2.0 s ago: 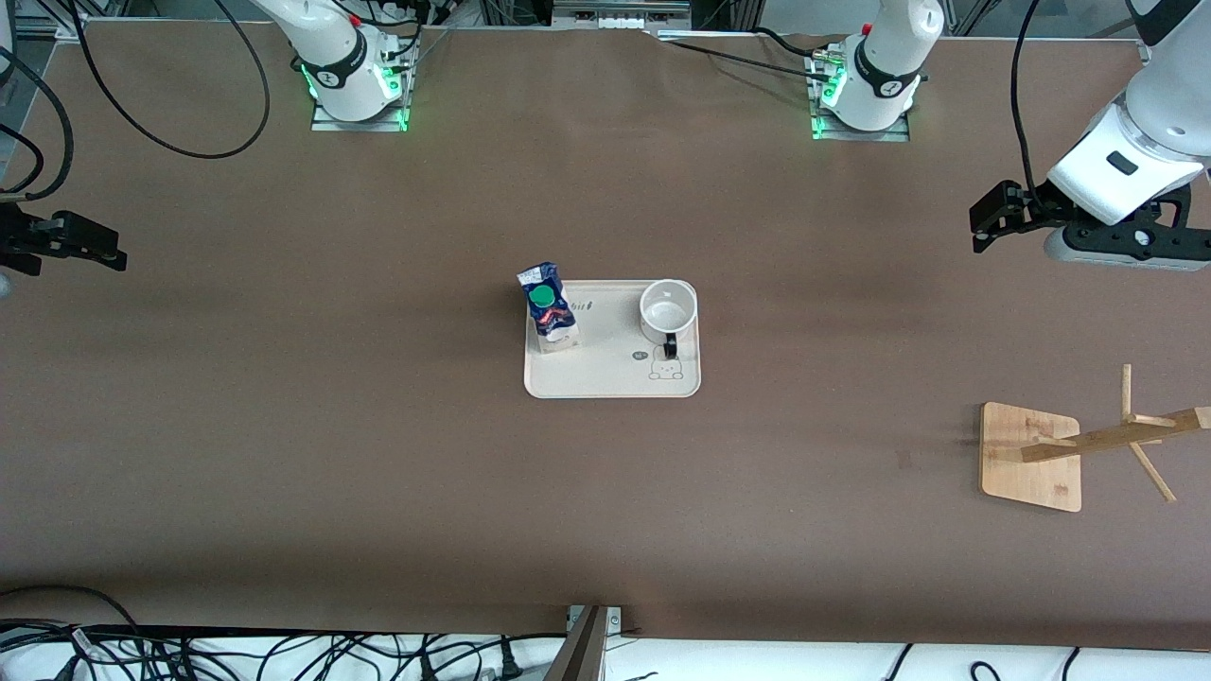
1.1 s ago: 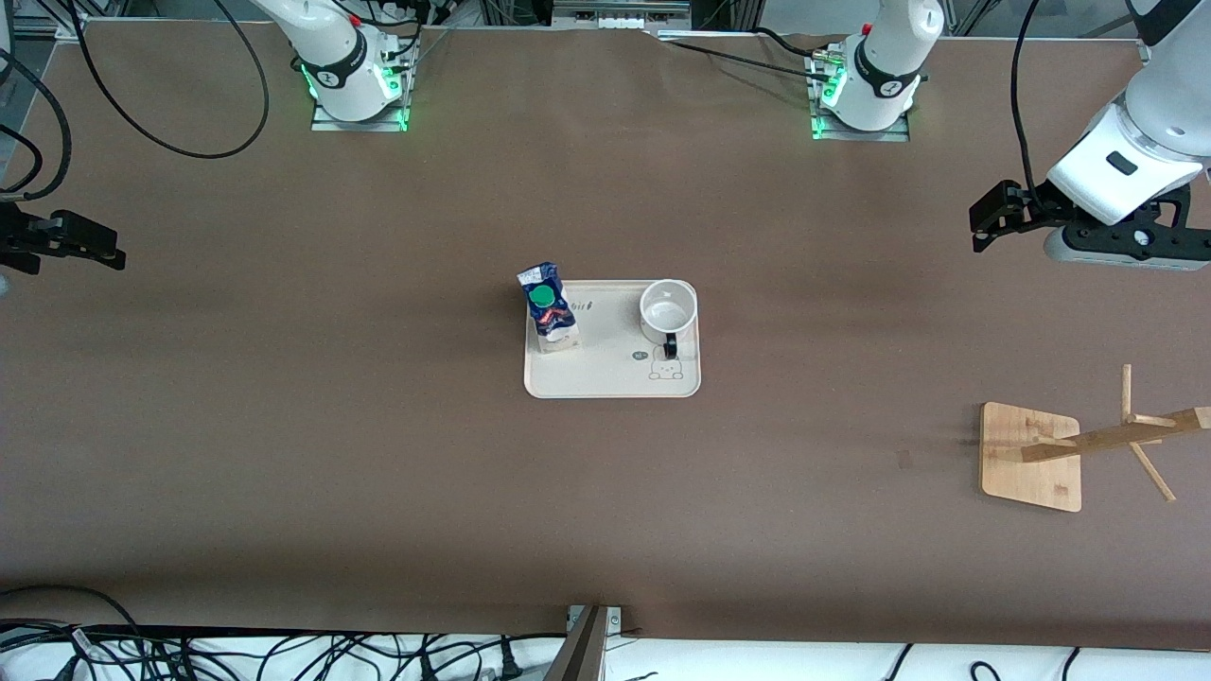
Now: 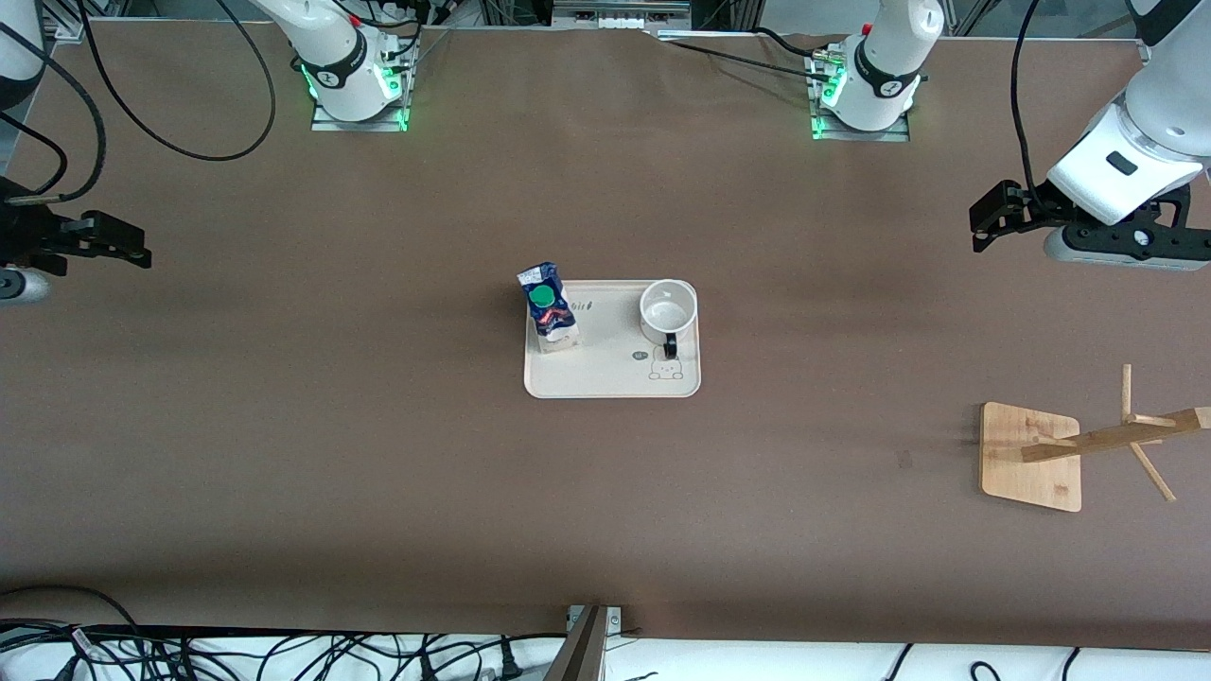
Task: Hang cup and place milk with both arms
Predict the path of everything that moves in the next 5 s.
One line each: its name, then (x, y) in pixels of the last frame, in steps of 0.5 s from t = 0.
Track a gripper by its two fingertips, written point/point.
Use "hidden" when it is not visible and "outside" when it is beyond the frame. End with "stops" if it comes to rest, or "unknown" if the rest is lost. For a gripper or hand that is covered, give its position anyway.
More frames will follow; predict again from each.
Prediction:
robot's right gripper: (67, 267)/(145, 261) (98, 265)/(172, 257) (162, 276)/(229, 267) (255, 298)/(319, 292) (366, 293)/(430, 288) (428, 317)/(488, 313) (464, 315)/(522, 312) (494, 300)/(552, 293) (501, 297)/(559, 290) stops

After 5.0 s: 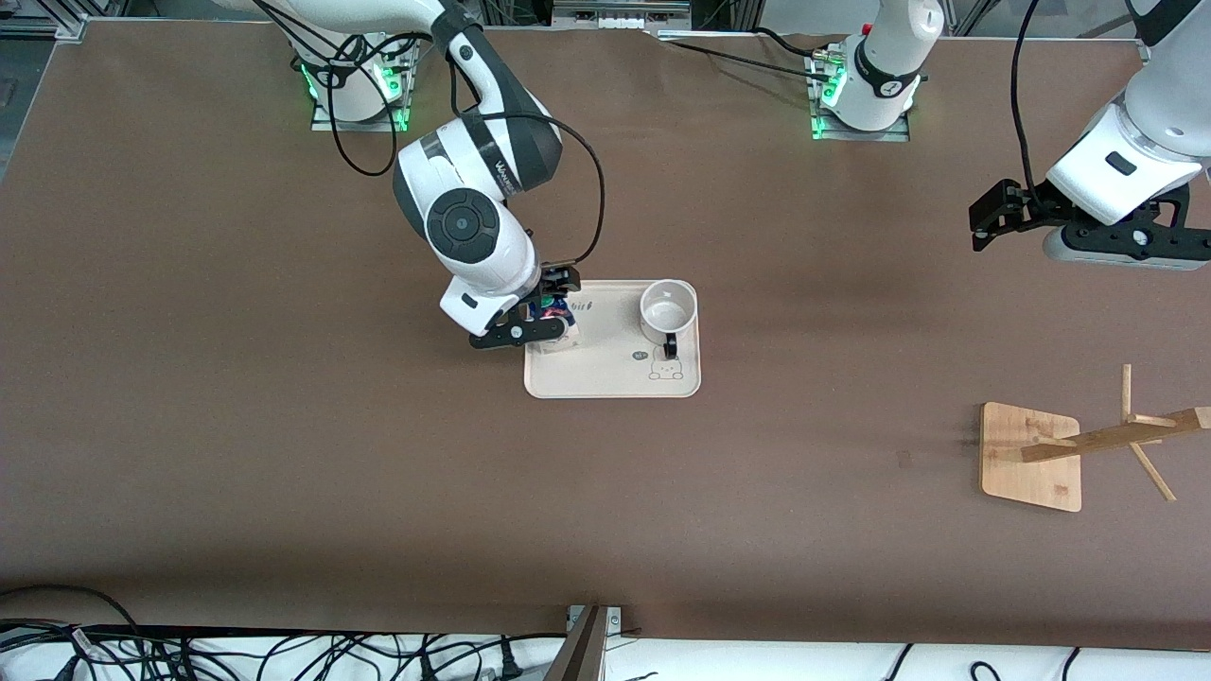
blue and white milk carton: (547, 308) (547, 308) (547, 308) (547, 308) (547, 308) (549, 307) (552, 305) (503, 298) (400, 314) (322, 327) (298, 335)
robot's left gripper: (978, 244)/(1058, 251) (978, 244)/(1058, 251) (978, 244)/(1058, 251) (978, 244)/(1058, 251) (978, 243)/(1058, 249) (977, 241)/(1057, 248) (963, 251)/(1039, 257) (896, 233)/(961, 239) (733, 249)/(795, 256) (648, 297)/(705, 296) (624, 309)/(677, 304)
robot's right gripper: (505, 301)/(560, 293) (506, 300)/(561, 292) (509, 301)/(563, 290) (523, 310)/(577, 297) (539, 314)/(569, 306) (542, 314)/(567, 306) (542, 306)/(566, 298) (488, 289)/(516, 282) (370, 307)/(401, 305) (289, 322)/(319, 321) (267, 331)/(295, 331)

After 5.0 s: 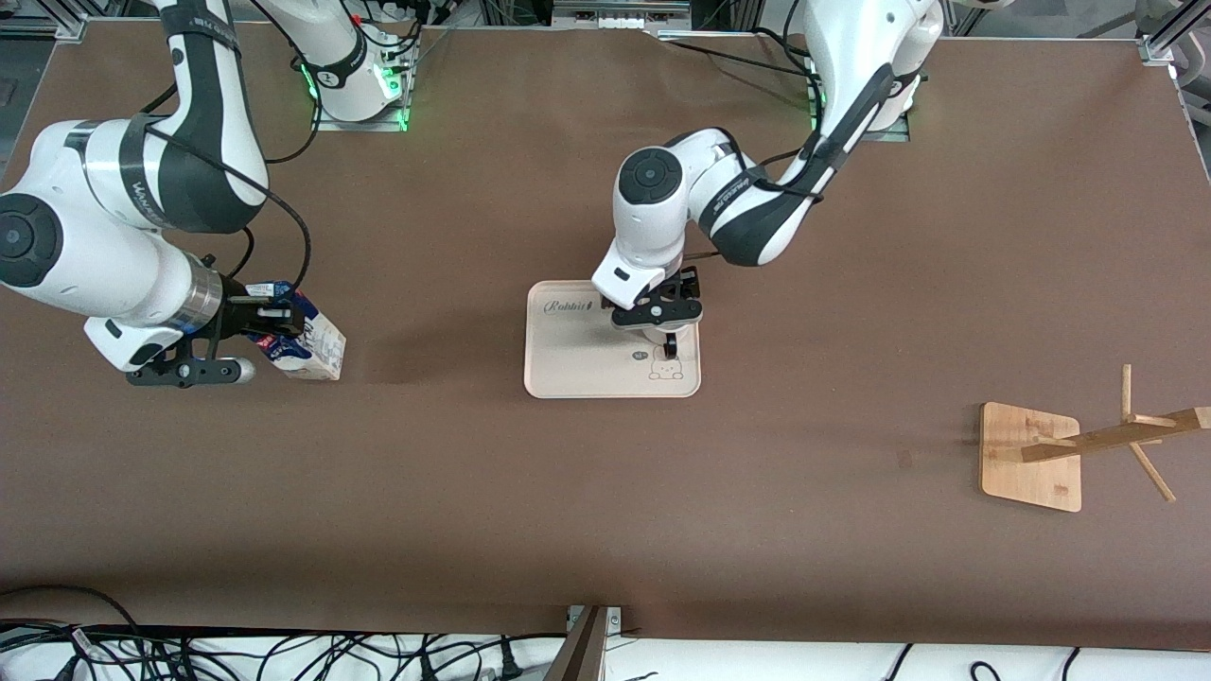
blue and white milk carton: (297, 335) (298, 337) (299, 340) (300, 349) (301, 359) stops
white smiley cup with black handle: (668, 312) (670, 315) (671, 317) (745, 348) (845, 386) (979, 403) (1064, 392) (1107, 385) (1141, 378) (1142, 382) (1127, 457)
robot's left gripper: (624, 310)/(676, 304) (629, 318)/(667, 315) (646, 321)/(650, 320) (666, 345)/(670, 344) (818, 384)/(822, 383) (960, 399)/(965, 398) (1043, 387)/(1048, 387) (1081, 378)/(1087, 377) (1121, 373)/(1126, 373) (1113, 367)/(1121, 367) (1061, 324)/(1116, 327)
robot's right gripper: (266, 331)/(294, 331) (263, 340)/(290, 338) (273, 337)/(298, 336) (259, 337)/(309, 335) (256, 337)/(312, 334) (221, 301)/(279, 296) (132, 243)/(200, 235) (104, 252)/(182, 245) (139, 271)/(216, 268) (99, 256)/(181, 257) (58, 246)/(134, 255)

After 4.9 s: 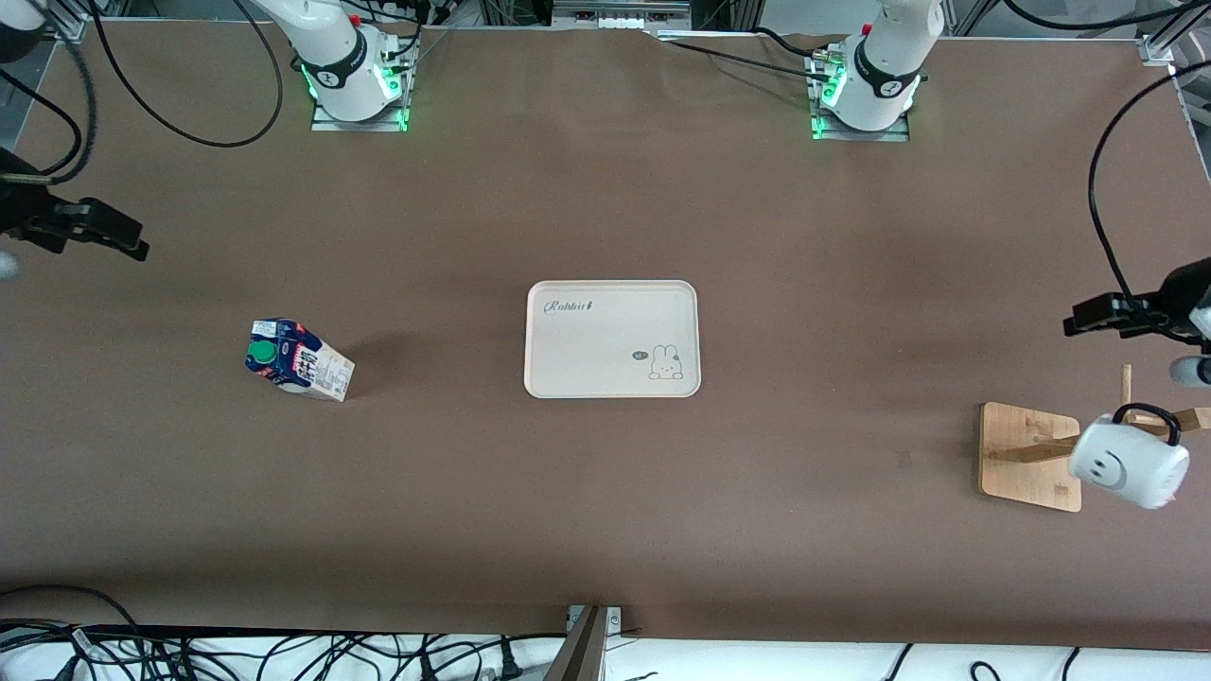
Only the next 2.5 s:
white smiley cup with black handle: (1130, 460) (1111, 440) stops
robot's left gripper: (1071, 329)/(1119, 331) (1019, 294)/(1093, 305) (1002, 282)/(1082, 290) (998, 245)/(1078, 256) stops
robot's right gripper: (69, 246)/(145, 254) (15, 245)/(91, 259) outside/(75, 256) (1, 243)/(82, 257) (50, 256)/(120, 266) (47, 260)/(119, 270)

